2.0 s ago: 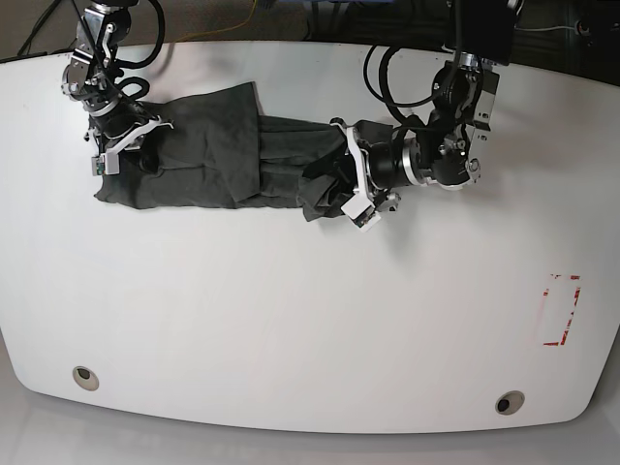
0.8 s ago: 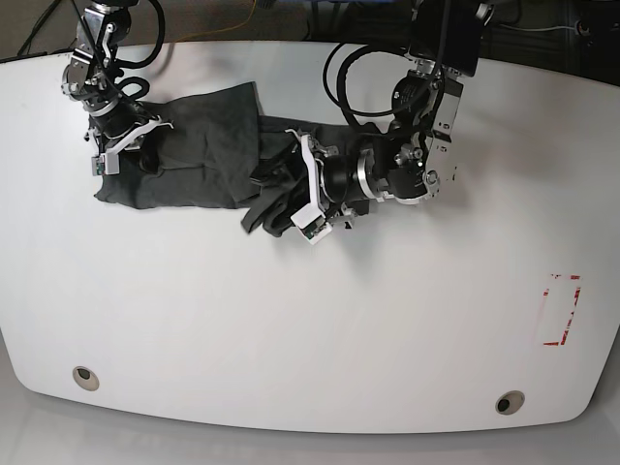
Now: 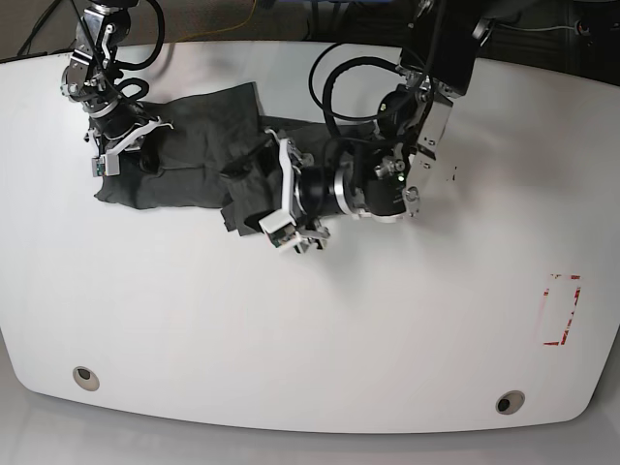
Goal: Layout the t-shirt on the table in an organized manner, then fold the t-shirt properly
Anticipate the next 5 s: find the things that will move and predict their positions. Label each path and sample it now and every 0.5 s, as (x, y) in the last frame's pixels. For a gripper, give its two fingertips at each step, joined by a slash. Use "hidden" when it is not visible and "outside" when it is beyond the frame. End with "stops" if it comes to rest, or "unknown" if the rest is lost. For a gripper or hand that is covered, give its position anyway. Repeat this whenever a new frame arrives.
robot's left gripper: (250, 224)/(229, 184) (315, 251)/(298, 226) (321, 204)/(320, 202) (357, 192)/(356, 191) (365, 174)/(364, 173) (367, 173)/(366, 172) stops
robot's right gripper: (152, 165)/(152, 165) (151, 167)/(151, 167) (152, 168)/(151, 168) (152, 168)/(151, 168) (152, 170)/(152, 170) (169, 187)/(146, 191) (134, 214)/(98, 213) (94, 208)/(63, 193) (84, 188)/(63, 171) (109, 173)/(87, 158) (142, 175)/(118, 164)

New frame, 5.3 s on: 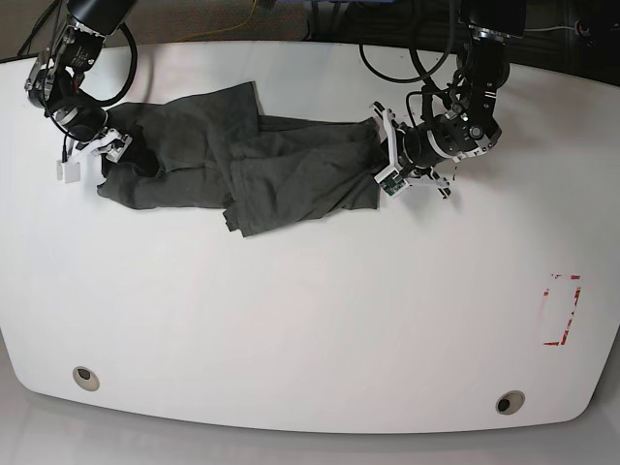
dark grey t-shirt: (236, 162) (245, 166) (253, 169) (268, 174) (289, 177) (303, 177) (309, 177) (312, 178) stops
robot's left gripper: (372, 173)/(370, 172) (375, 173)/(374, 171) (376, 173)/(374, 172) (375, 173)/(374, 172) (374, 172)/(373, 171) (374, 172)/(373, 171) (374, 173)/(372, 171) (374, 173)/(372, 171) (396, 180)/(394, 179) (455, 229)/(453, 228) (397, 253)/(395, 251)
robot's right gripper: (151, 176)/(126, 166) (146, 169)/(141, 167) (162, 190)/(160, 190) (208, 206)/(206, 207) (270, 204)/(267, 206) (302, 210)/(299, 212) (327, 210)/(309, 221) (356, 236)/(333, 247) (294, 241)/(269, 252) (272, 234)/(247, 244) (266, 253)/(263, 254)

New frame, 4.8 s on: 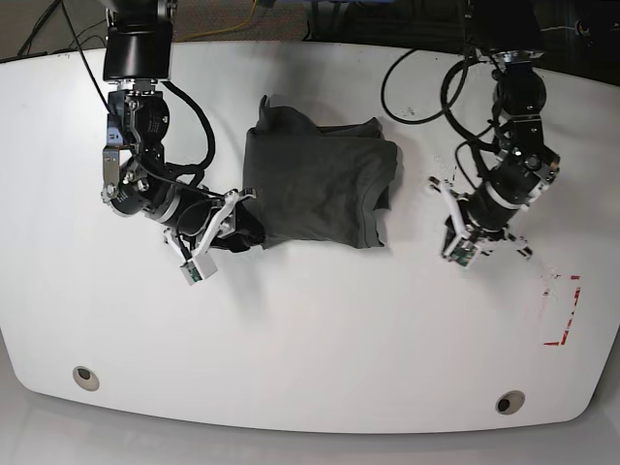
dark grey t-shirt: (317, 178) (317, 178) (315, 174) (316, 169) (335, 172) (345, 184) (349, 181) (353, 178) (351, 174) (338, 175) (333, 176)
robot's left gripper: (446, 259)/(445, 258) (369, 225)/(367, 223) (344, 170)/(343, 168) (354, 165)/(353, 163) (382, 205)/(381, 204) (375, 229)/(374, 227) (365, 173)/(364, 171) (358, 136)/(356, 134) (364, 150)/(363, 149) (378, 180)/(377, 178) (376, 179)/(375, 178)
robot's right gripper: (262, 241)/(248, 246) (274, 263)/(271, 264) (273, 243)/(270, 244) (265, 211)/(263, 212) (272, 180)/(269, 181) (273, 214)/(270, 216) (282, 257)/(279, 259) (297, 252)/(294, 253) (305, 200)/(303, 201) (291, 171)/(289, 172) (281, 185)/(278, 186)

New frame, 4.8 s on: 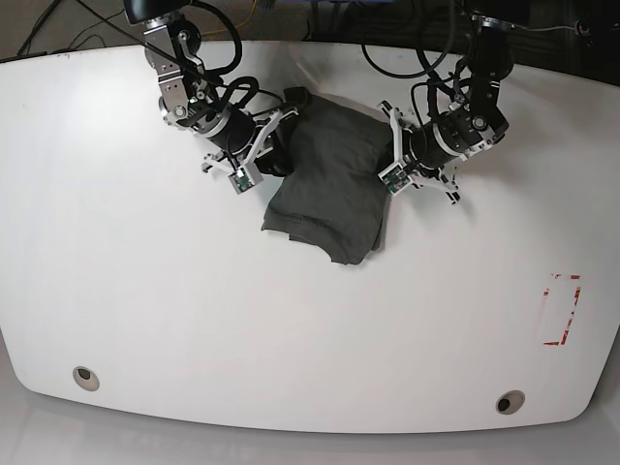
dark grey t-shirt: (333, 176) (333, 175) (336, 175) (338, 175) (340, 175) (356, 176) (423, 184) (454, 176) (485, 169) (510, 163) (513, 162)
robot's left gripper: (380, 182)/(379, 180) (379, 169)/(378, 167) (362, 238)/(360, 236) (335, 237)/(333, 236) (300, 215)/(298, 213) (319, 207)/(318, 206) (400, 213)/(398, 212) (462, 198)/(461, 197) (482, 205)/(480, 204) (440, 210)/(439, 209) (442, 190)/(440, 189)
robot's right gripper: (288, 175)/(285, 176) (280, 200)/(277, 201) (234, 229)/(231, 231) (174, 231)/(170, 233) (176, 221)/(173, 222) (176, 213)/(173, 214) (178, 208)/(175, 209) (186, 198)/(182, 199) stops

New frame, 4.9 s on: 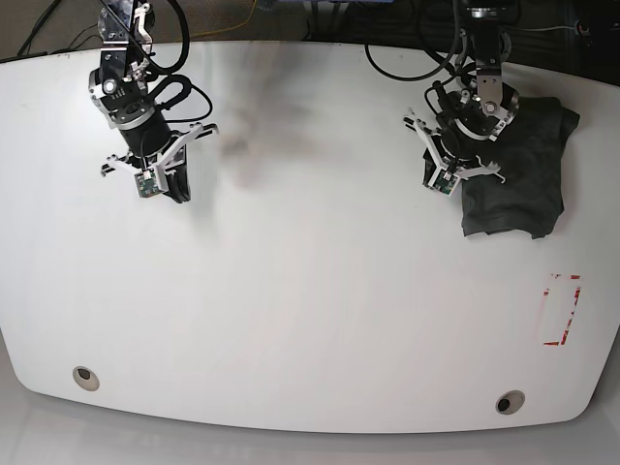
dark grey t-shirt: (510, 163) (529, 160) (569, 156) (594, 153) (594, 153) (594, 153) (594, 153) (599, 153) (607, 154) stops
robot's left gripper: (433, 191)/(431, 191) (490, 187)/(488, 187) (541, 181)/(539, 180) (524, 178)/(522, 177) (482, 146)/(480, 145) (507, 128)/(506, 127) (528, 130)/(526, 129) (551, 121)/(549, 121) (586, 119)/(584, 118) (565, 139)/(564, 138) (478, 185)/(476, 184)
robot's right gripper: (185, 201)/(182, 202) (185, 200)/(182, 201) (185, 200)/(182, 201) (191, 199)/(188, 200) (192, 200)/(188, 201) (192, 199)/(188, 200) (197, 197)/(194, 198) (199, 191)/(195, 192) (199, 186)/(196, 187) (197, 187)/(194, 188) (183, 212)/(179, 213)

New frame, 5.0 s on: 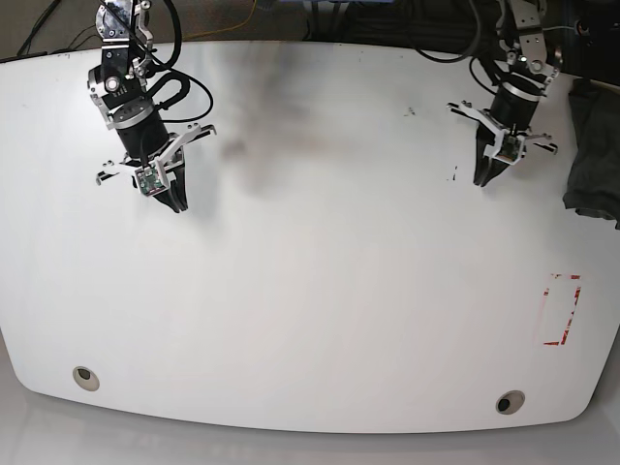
robot's left gripper: (478, 185)/(476, 184) (436, 183)/(434, 182) (438, 122)/(436, 121) (444, 69)/(441, 68) (447, 36)/(445, 36) outside outside outside (428, 7)/(427, 7) (424, 6)/(423, 5) (419, 4)/(418, 4)
robot's right gripper: (183, 212)/(179, 213) (166, 189)/(163, 190) (164, 141)/(161, 142) (172, 75)/(168, 76) (176, 17)/(172, 17) outside outside outside (220, 8)/(218, 8) (227, 19)/(225, 19) (234, 19)/(231, 19)

